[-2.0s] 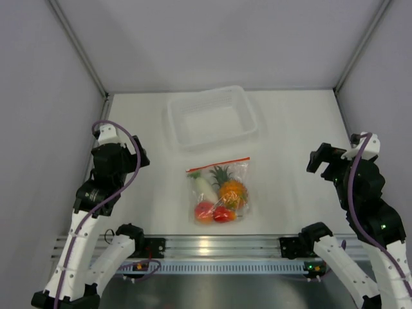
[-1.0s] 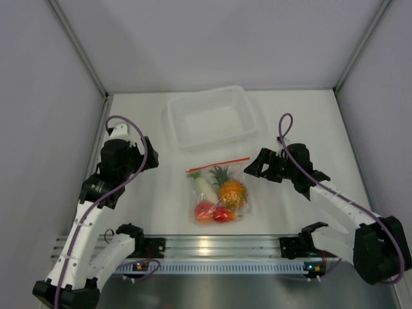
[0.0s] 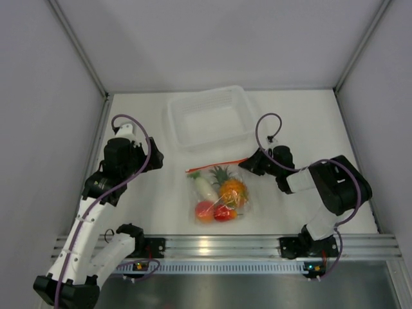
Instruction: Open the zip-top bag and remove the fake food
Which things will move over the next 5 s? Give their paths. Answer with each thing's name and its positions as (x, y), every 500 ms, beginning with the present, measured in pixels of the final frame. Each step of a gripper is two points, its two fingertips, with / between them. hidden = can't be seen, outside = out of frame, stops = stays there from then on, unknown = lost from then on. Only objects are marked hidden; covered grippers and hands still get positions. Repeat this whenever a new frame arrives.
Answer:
clear zip-top bag: (220, 192) (223, 184) (236, 168) (247, 149) (239, 154) (228, 161) (222, 167) (231, 182) (233, 187) (236, 187) (241, 186)
toy pineapple: (230, 188) (233, 183) (245, 169) (256, 153) (250, 158) (243, 166) (236, 171) (237, 189) (238, 195) (242, 194) (248, 193)
toy white radish: (204, 187) (208, 183) (220, 164) (228, 141) (211, 148) (202, 164) (204, 164) (212, 172) (215, 176) (216, 175) (220, 173)
toy peach: (205, 211) (214, 208) (233, 190) (245, 164) (234, 170) (215, 185) (198, 179) (199, 187) (202, 188) (206, 189) (211, 185)
toy red pepper: (225, 213) (234, 209) (250, 193) hidden hidden (236, 183) (218, 180) (216, 192) (217, 196) (221, 196) (227, 192)
robot's left gripper: (140, 160)/(162, 156) (143, 159)/(165, 156) (173, 166)/(189, 162) (203, 150)/(214, 156) (204, 143)/(211, 157) (200, 155)/(200, 157) (204, 155)/(204, 156) (217, 166)/(217, 166) (221, 172)/(220, 172) (220, 172)/(220, 176) (214, 150)/(215, 174)
robot's right gripper: (239, 164)/(239, 165) (236, 151)/(236, 151) (244, 139)/(244, 139) (253, 126)/(253, 126) (252, 133)/(252, 133) (253, 132)/(253, 132) (257, 136)/(260, 130) (243, 158)/(247, 138) (216, 171)/(217, 165) (216, 172)/(216, 172) (224, 170)/(224, 170)

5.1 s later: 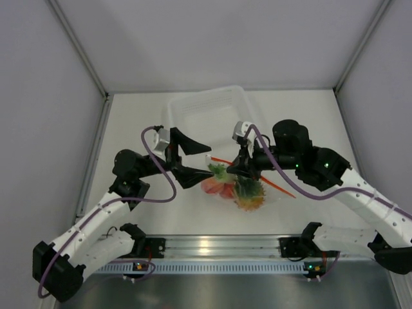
clear zip-top bag: (241, 185) (239, 185) (238, 185) (237, 185) (228, 185) (228, 193) (227, 189) (228, 187) (227, 182) (219, 168) (204, 160)
toy pineapple: (248, 192) (245, 192) (243, 193) (243, 193) (234, 192) (232, 199) (232, 195) (233, 193) (231, 189) (222, 178) (213, 170)
toy white radish: (221, 173) (220, 173) (219, 173) (218, 174) (215, 175) (217, 180) (217, 177) (218, 174) (216, 171) (206, 158) (191, 150)
toy peach: (212, 184) (205, 183) (204, 185) (203, 184) (195, 186) (194, 190) (194, 187) (195, 187) (193, 185) (187, 170) (183, 165)
toy red pepper: (227, 191) (221, 191) (220, 192) (220, 192) (210, 193) (207, 199) (207, 195) (208, 194) (206, 192) (200, 178) (197, 173)
robot's left gripper: (211, 149)/(214, 172) (211, 156)/(212, 165) (210, 157)/(210, 164) (211, 161)/(211, 162) (214, 164)/(214, 164) (218, 168)/(218, 168) (219, 167)/(219, 167) (220, 163)/(220, 163) (219, 158)/(219, 158) (207, 142)/(207, 142) (178, 132)/(178, 132)
robot's right gripper: (226, 170)/(226, 170) (226, 168)/(226, 168) (225, 168)/(225, 168) (224, 170)/(224, 170) (224, 167)/(225, 162) (215, 166)/(216, 159) (214, 165)/(215, 160) (214, 161)/(215, 158) (214, 157)/(215, 156) (225, 154)/(226, 153) (234, 163)/(235, 162)

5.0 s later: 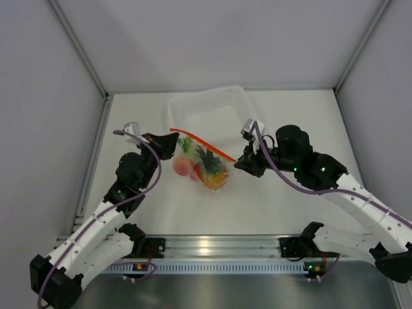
clear zip-top bag: (203, 159) (206, 167) (210, 172) (216, 173) (220, 174) (226, 171) (240, 164) (254, 163) (258, 162) (255, 165) (257, 165)
toy pineapple: (212, 169) (213, 177) (221, 181) (223, 181) (225, 181) (231, 180) (245, 176) (261, 174) (265, 171) (259, 171) (263, 174)
toy white radish: (190, 150) (192, 157) (201, 163) (203, 165) (205, 166) (213, 163) (230, 155) (247, 152) (254, 148) (253, 152) (254, 155)
toy peach: (183, 165) (185, 173) (189, 175) (190, 179) (191, 181) (200, 175) (215, 162) hidden hidden hidden hidden
toy red pepper: (197, 173) (198, 181) (204, 183) (206, 185) (207, 187) (214, 182) (225, 173) hidden hidden hidden hidden
robot's left gripper: (177, 132)/(177, 132) (180, 137)/(180, 137) (191, 147)/(191, 147) (195, 150)/(195, 150) (197, 152)/(197, 152) (204, 147)/(204, 147) (209, 128)/(217, 131) (212, 138)/(229, 139) (231, 159)/(231, 159) (219, 157)/(219, 157) (216, 159)/(226, 159)
robot's right gripper: (235, 164)/(236, 163) (240, 173)/(241, 172) (236, 183)/(240, 175) (234, 167)/(240, 160) (231, 157)/(237, 151) (229, 159)/(229, 158) (251, 148)/(251, 148) (265, 140)/(265, 140) (271, 138)/(271, 138) (275, 145)/(275, 145) (272, 146)/(272, 146)

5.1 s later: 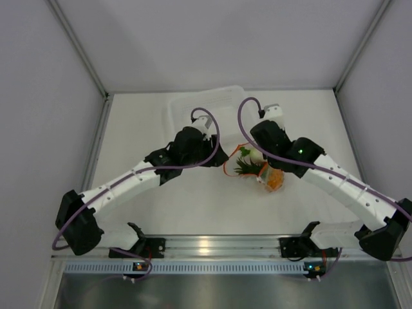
toy pineapple: (263, 174) (264, 174) (264, 175) (267, 176) (268, 177) (264, 176) (257, 172) (249, 167) (240, 159) (226, 145) (211, 130)
toy white radish: (254, 155) (254, 154) (255, 154) (258, 154) (259, 156) (257, 157) hidden hidden hidden (265, 164) hidden
robot's left gripper: (218, 157)/(228, 158) (244, 159)/(253, 164) (240, 164)/(254, 170) (242, 173)/(253, 178) (253, 175)/(253, 175) (252, 175)/(252, 175) (247, 170)/(247, 170) (239, 165)/(239, 165) (221, 155)/(221, 155) (208, 143)/(208, 143) (197, 132)/(197, 132)
robot's right gripper: (272, 145)/(272, 145) (269, 143)/(269, 143) (267, 145)/(267, 145) (260, 150)/(260, 150) (258, 151)/(258, 151) (261, 150)/(261, 150) (261, 151)/(261, 151) (263, 152)/(263, 152) (268, 153)/(268, 153) stops

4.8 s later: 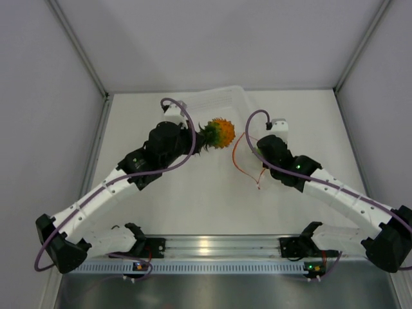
clear zip-top bag: (261, 162) (264, 164) (268, 166) (271, 168) (269, 169) (268, 168) (264, 168) (252, 167) (252, 166) (265, 164) (267, 164)
toy pineapple: (215, 134) (206, 125) (198, 120) (205, 120) (201, 118) (203, 125) hidden (204, 127) stops
toy white radish: (267, 161) hidden (270, 165) (272, 168) (271, 168) (271, 168) (267, 173) (253, 173) (254, 173) (267, 172) (268, 173)
toy peach: hidden hidden (270, 155) (270, 156) (270, 157) (269, 157) (266, 157) (254, 158) hidden (259, 153) (258, 153)
toy red pepper: hidden hidden hidden hidden hidden hidden (277, 173) (265, 173) (263, 173) (270, 164) (273, 163)
robot's left gripper: (202, 137)/(202, 137) (194, 125)/(194, 125) (189, 120)/(189, 120) (192, 116)/(201, 114) (187, 108)/(205, 104) (187, 93)/(207, 91) (235, 126)/(248, 127) (251, 141)/(251, 141) (260, 159)/(260, 159) (263, 175)/(263, 175) (264, 184)/(264, 184)
robot's right gripper: (270, 154)/(270, 154) (272, 153)/(272, 153) (277, 152)/(277, 152) (279, 153)/(279, 153) (277, 154)/(277, 154) (275, 154)/(275, 154) (272, 152)/(272, 152) (263, 146)/(263, 146) (261, 149)/(261, 149) (270, 142)/(270, 142) (274, 140)/(274, 140)

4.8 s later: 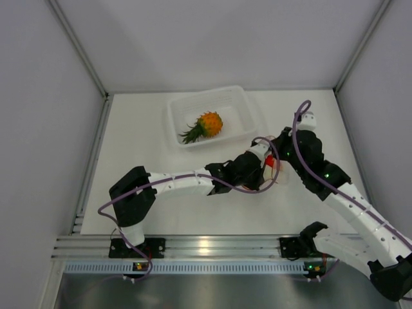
clear zip-top bag: (267, 164) (267, 165) (258, 164) (245, 160) (240, 159) (241, 163) (243, 165) (243, 164) (243, 165) (246, 170) (247, 173)
toy white radish: (268, 172) (267, 174) (261, 173) (248, 175) (238, 179) (237, 182) (237, 183) stops
toy peach: (259, 153) (257, 153) (248, 152) (240, 150) (240, 153) hidden hidden hidden hidden hidden (233, 167)
toy red pepper: (272, 163) (274, 164) (268, 160) (254, 163) (246, 171) (247, 178) (251, 180) (251, 182) (251, 184) (255, 187) (254, 192)
robot's left gripper: (263, 182)/(263, 182) (264, 189)/(264, 189) (257, 184)/(257, 184) (238, 171)/(238, 171) (229, 168)/(229, 168) (227, 169)/(239, 171) (228, 173)/(242, 176) (228, 174)/(242, 177) (233, 171)/(246, 175) (241, 173)/(252, 178) (237, 173)/(248, 179)
robot's right gripper: (272, 141)/(272, 141) (275, 140)/(275, 140) (265, 143)/(265, 143) (252, 150)/(252, 150) (249, 151)/(249, 151) (248, 158)/(248, 158) (248, 160)/(248, 160) (253, 153)/(253, 153) (254, 142)/(254, 142) (252, 133)/(252, 133) (249, 138)/(249, 138)

